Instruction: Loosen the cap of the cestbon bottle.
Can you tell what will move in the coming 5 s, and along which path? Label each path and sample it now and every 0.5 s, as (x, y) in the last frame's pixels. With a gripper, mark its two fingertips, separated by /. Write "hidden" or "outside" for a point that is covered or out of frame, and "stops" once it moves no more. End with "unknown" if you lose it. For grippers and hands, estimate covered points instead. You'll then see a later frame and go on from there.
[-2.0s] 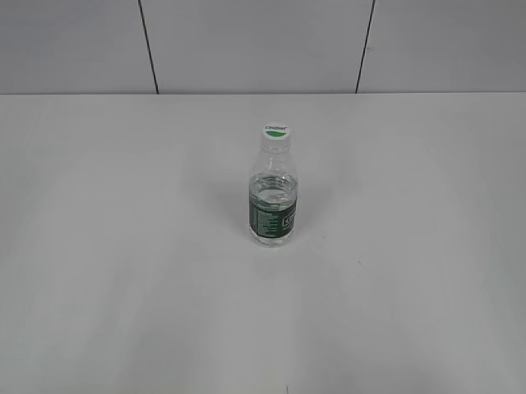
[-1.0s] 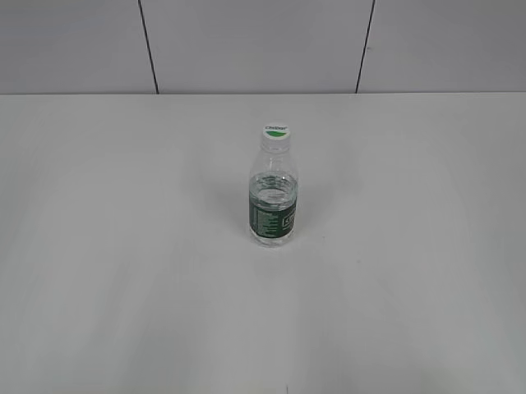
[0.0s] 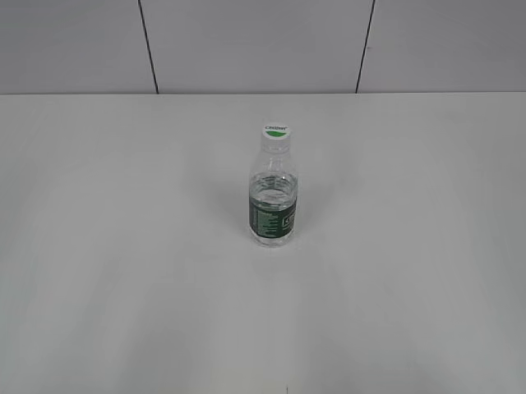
robot's left gripper: outside outside outside outside (89, 129)/(124, 145) (152, 145)/(170, 170) (214, 158)/(224, 188) (239, 167)/(248, 197) (270, 183)/(279, 215) (282, 183)/(291, 214) (287, 187)/(299, 212)

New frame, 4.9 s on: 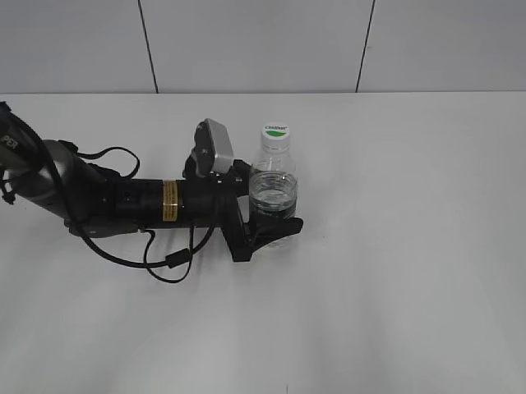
robot's left gripper: (288, 191)/(300, 219) (287, 186)/(297, 207) (287, 186)/(297, 207) (289, 185)/(299, 206) (291, 193)/(300, 215) stops
robot's right gripper: outside outside outside outside outside (420, 136)/(443, 120) (329, 114)/(350, 100) (290, 116)/(311, 103) (269, 132)/(291, 120) (265, 141)/(287, 130) (274, 142)/(290, 131)

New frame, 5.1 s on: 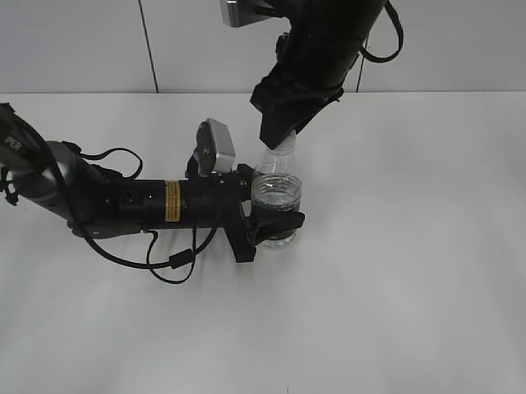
robot's right gripper: (276, 142)/(291, 130) (289, 145)/(281, 125) (287, 144)/(273, 120) (284, 127)/(275, 91) (257, 114)/(291, 104) (263, 135)/(293, 126) (264, 148)/(291, 139) (269, 151)/(290, 144) (279, 157)/(286, 141) (287, 157)/(279, 138) (291, 164)/(276, 132)

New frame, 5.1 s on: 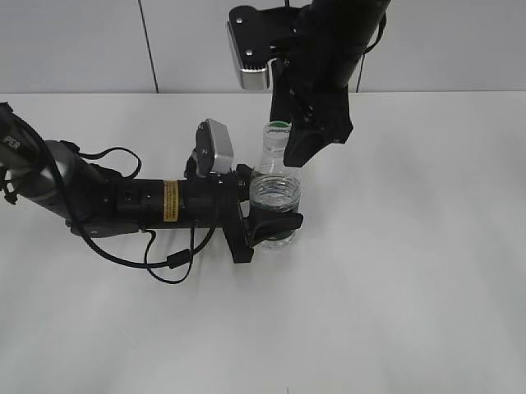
white and green bottle cap: (278, 133) (278, 133) (278, 134) (279, 134) (279, 134) (279, 135) (279, 134) (279, 133) (283, 125) (301, 93) (371, 89)
robot's right gripper: (292, 160)/(276, 126) (275, 136)/(295, 112) (264, 124)/(301, 116) (261, 130)/(297, 123) (261, 131)/(296, 123) (261, 142)/(294, 133) (269, 146)/(285, 136) (287, 151)/(269, 132) (291, 145)/(272, 127) (303, 111)/(286, 90) (373, 90)/(377, 73)

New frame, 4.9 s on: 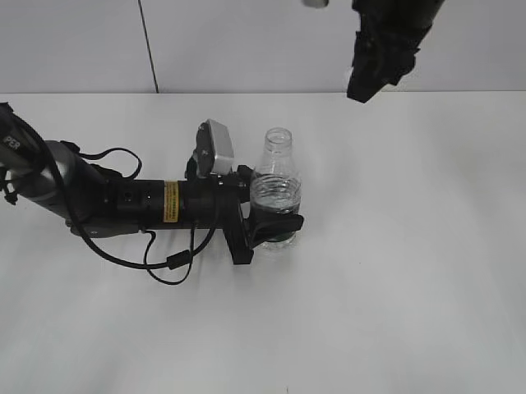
clear water bottle with green label: (276, 190) (276, 190) (277, 191) (271, 179) (268, 173) stops
white and green bottle cap: (362, 83) (417, 124) (417, 172) (410, 177) (413, 178) (409, 185) (407, 190) stops
robot's left gripper: (293, 197)/(301, 219) (293, 197)/(301, 219) (294, 195)/(301, 219) (288, 181)/(298, 203) (284, 175)/(295, 196) (283, 175)/(295, 196) (283, 176)/(295, 199) (259, 176)/(274, 205) (202, 163)/(218, 187) (106, 126)/(136, 145) (2, 131)/(45, 143)
robot's right gripper: (359, 95)/(360, 76) (427, 127)/(441, 119) (402, 177)/(419, 174) (395, 181)/(411, 177) (399, 182)/(415, 178) (393, 183)/(419, 175) (393, 185)/(424, 175) (390, 183)/(421, 174) (392, 176)/(422, 165) (396, 123)/(427, 108) (441, 85)/(478, 70)

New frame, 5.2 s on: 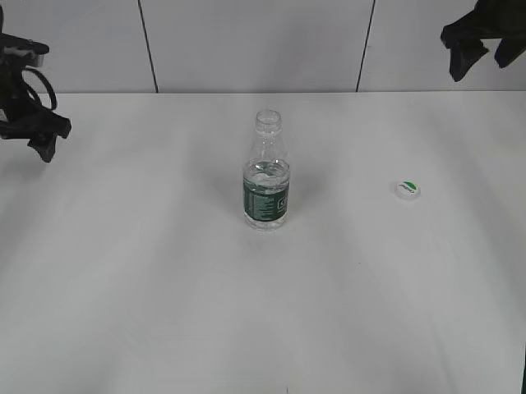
robot's left gripper: outside/(43, 149) outside/(41, 142) outside/(32, 93) outside/(45, 60) outside/(20, 92) outside outside outside stops
robot's right gripper: (461, 77)/(499, 64) (479, 51)/(518, 47) (506, 19)/outside (503, 44)/outside outside outside outside stops

